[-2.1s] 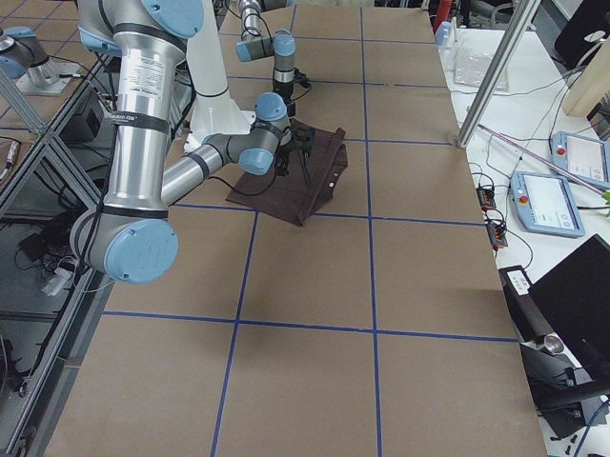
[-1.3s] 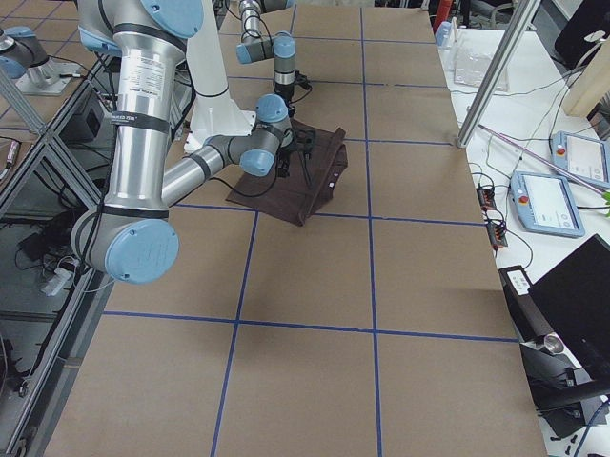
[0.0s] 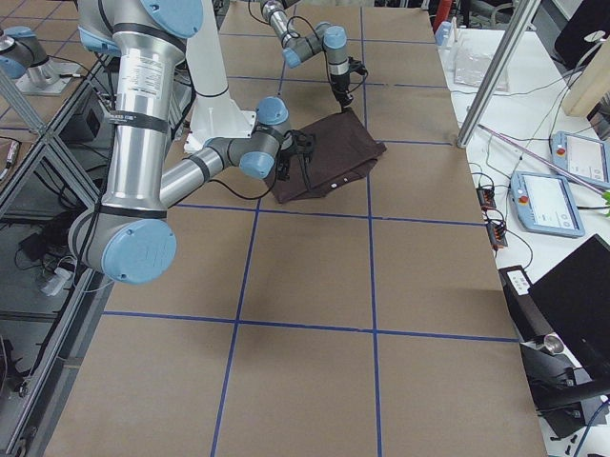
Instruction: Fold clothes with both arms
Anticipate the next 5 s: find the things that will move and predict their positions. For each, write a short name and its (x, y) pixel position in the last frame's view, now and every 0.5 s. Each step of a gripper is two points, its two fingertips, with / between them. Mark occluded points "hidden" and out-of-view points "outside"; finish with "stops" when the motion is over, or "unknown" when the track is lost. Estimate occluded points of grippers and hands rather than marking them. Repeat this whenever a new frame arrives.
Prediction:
dark brown shirt: (326, 156) (341, 149) (353, 145) stops
robot's left gripper: (339, 112)/(339, 113) (379, 111)/(379, 111) (400, 116)/(400, 116) (406, 112)/(409, 116) (401, 97)/(408, 105) (380, 78)/(386, 85) (368, 69)/(373, 74) stops
robot's right gripper: (293, 155)/(287, 178) (294, 154)/(288, 177) (295, 155)/(289, 178) (295, 156)/(289, 179) (300, 159)/(294, 181) (306, 159)/(301, 179) (310, 146)/(306, 161) (302, 149)/(299, 163) (300, 154)/(296, 168) (299, 158)/(296, 171) (300, 160)/(296, 173)

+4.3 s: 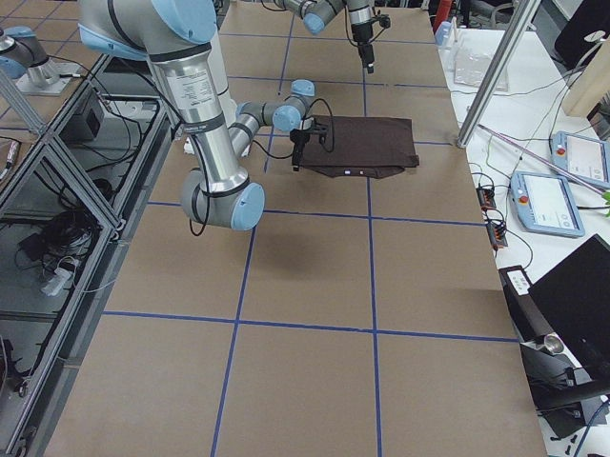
robot's left gripper: (365, 69)/(370, 74) (365, 69)/(370, 74) (364, 70)/(369, 75) (364, 70)/(368, 75) (361, 72)/(365, 77) (332, 94)/(341, 100) (307, 108)/(318, 115) (300, 111)/(310, 119) (295, 114)/(304, 122) (297, 118)/(301, 122) (297, 115)/(298, 116)
robot's right gripper: (299, 157)/(296, 171) (300, 159)/(296, 172) (302, 163)/(298, 176) (304, 174)/(301, 187) (313, 167)/(309, 182) (316, 148)/(314, 165) (318, 140)/(315, 158) stops

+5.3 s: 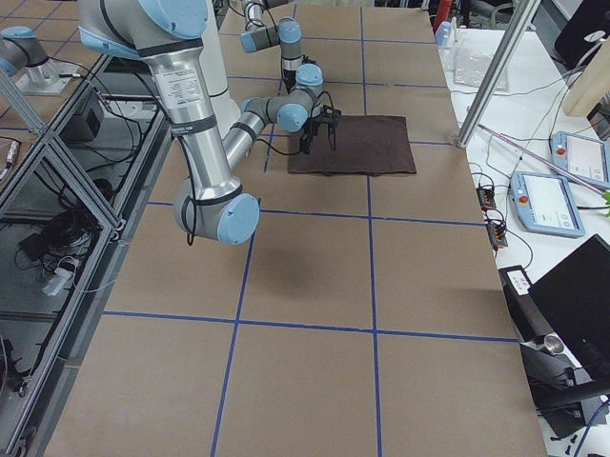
robot's right gripper: (314, 136)/(307, 153) (300, 145)/(289, 159) (301, 151)/(289, 165) (304, 158)/(291, 171) (304, 160)/(291, 173) (303, 160)/(292, 172) (299, 166)/(297, 168) (300, 165)/(296, 169) (303, 160)/(291, 173) stops

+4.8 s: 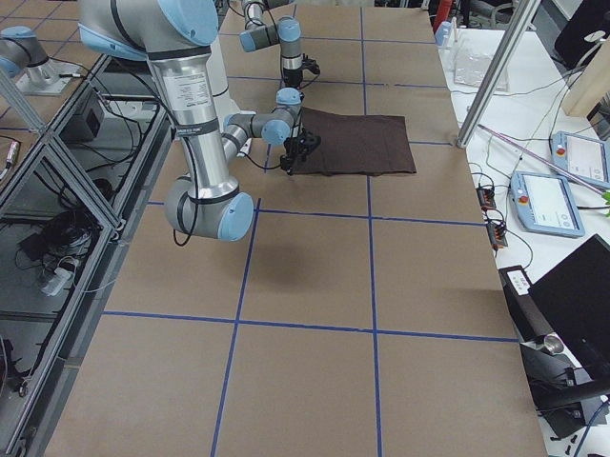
dark brown shirt: (351, 144) (351, 144) (351, 144) (351, 145) (342, 141) (333, 138) (324, 134) (327, 132) (333, 129) (337, 129) (340, 131)
robot's left gripper: (296, 110)/(296, 111) (296, 110)/(296, 111) (296, 110)/(296, 111) (296, 110)/(296, 111) (295, 110)/(296, 111) (291, 104)/(292, 104) (263, 91)/(264, 91) (270, 86)/(271, 87) (308, 84)/(308, 84) (331, 89)/(331, 90) (359, 92)/(363, 97)
robot's right gripper: (303, 162)/(290, 175) (302, 162)/(290, 175) (301, 165)/(292, 174) (300, 166)/(295, 171) (299, 164)/(299, 164) (299, 152)/(298, 152) (281, 138)/(280, 139) (288, 131)/(288, 132) (330, 131)/(330, 132) (356, 130)/(355, 131) (381, 136)/(375, 144)

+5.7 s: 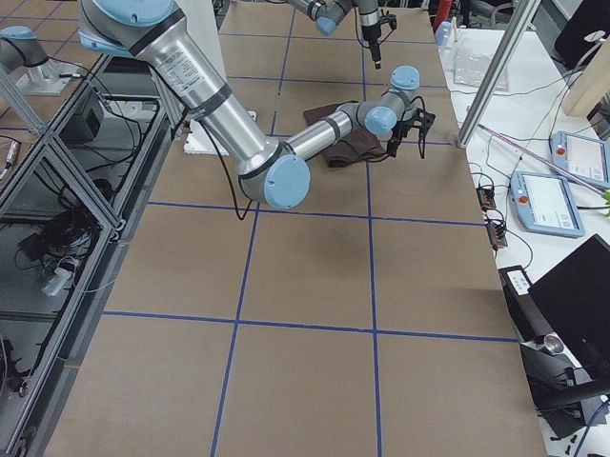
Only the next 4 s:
robot's left gripper: (372, 65)/(376, 73) (387, 9)/(384, 20) outside outside outside stops
robot's right gripper: (401, 135)/(391, 153) (403, 197)/(402, 220) (359, 285)/(361, 319) (334, 298)/(334, 333) (331, 292)/(330, 328) (327, 297)/(325, 333) (323, 312)/(320, 348) (325, 312)/(323, 348) (331, 305)/(329, 340)

